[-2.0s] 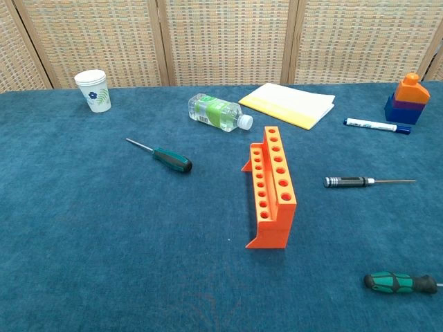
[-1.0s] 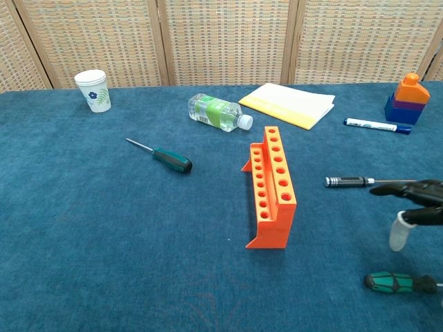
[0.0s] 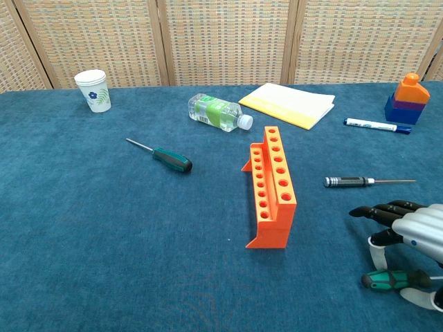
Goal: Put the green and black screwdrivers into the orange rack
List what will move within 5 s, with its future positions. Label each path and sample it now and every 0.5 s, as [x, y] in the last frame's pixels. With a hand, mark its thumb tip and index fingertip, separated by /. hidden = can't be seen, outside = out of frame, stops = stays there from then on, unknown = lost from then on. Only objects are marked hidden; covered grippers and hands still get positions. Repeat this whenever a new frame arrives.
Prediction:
green screwdriver with black ends: [418, 279] [400, 253] [392, 116] [349, 17] [305, 73] [293, 112] [297, 110] [296, 119] [295, 148] [293, 176] [291, 189]
five-fingered robot hand: [403, 293]/[382, 270] [388, 268]/[371, 249] [390, 119]/[376, 95] [360, 0]/[345, 0] [311, 45]/[300, 35] [294, 95]/[284, 82] [299, 93]/[289, 80] [298, 104]/[288, 89] [298, 136]/[287, 119] [294, 165]/[284, 146] [293, 177]/[279, 157]

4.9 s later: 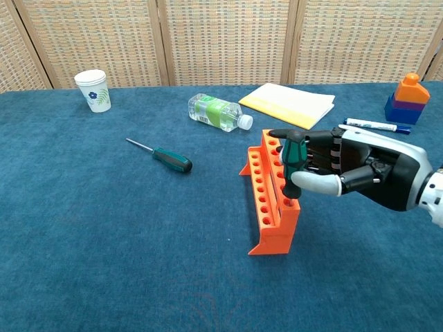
green screwdriver with black ends: [292, 187] [287, 196] stops
slim black and silver screwdriver: [365, 182] [365, 182] [365, 182] [365, 182] [365, 182] [365, 182] [365, 182] [365, 182] [365, 182] [365, 181] [351, 167]
five-fingered robot hand: [293, 178]/[282, 158] [293, 176]/[267, 154] [307, 145]/[273, 100] [369, 105]/[338, 61] [382, 168]/[359, 141] [357, 181]/[341, 160] [347, 186]/[333, 168] [341, 190]/[328, 173] [345, 190]/[334, 175] [347, 191]/[340, 177] [335, 172]/[332, 158]

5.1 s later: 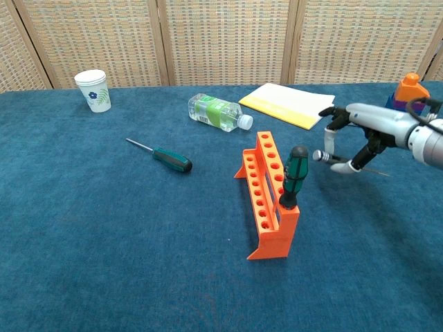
slim black and silver screwdriver: [347, 164] [332, 92] [299, 70] [276, 90] [269, 100] [272, 108] [275, 114] [274, 133] [271, 140] [275, 158] [274, 162]
five-fingered robot hand: [332, 167]/[330, 154] [323, 81]/[328, 62] [292, 48]/[298, 29] [267, 69]/[273, 50] [260, 80]/[265, 59] [264, 87]/[270, 67] [270, 93]/[275, 74] [269, 115]/[275, 92] [266, 122]/[271, 98] [271, 143]/[276, 114] [270, 149]/[268, 115]

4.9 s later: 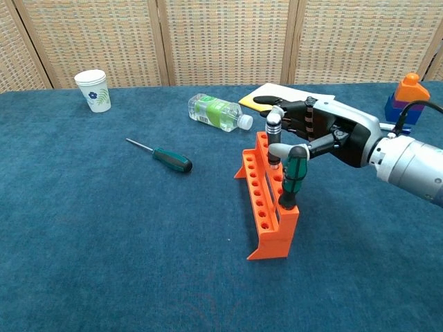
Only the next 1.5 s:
five-fingered robot hand: [270, 149]/[273, 118] [270, 152]/[249, 101] [286, 125]/[263, 71] [356, 107]/[324, 37]

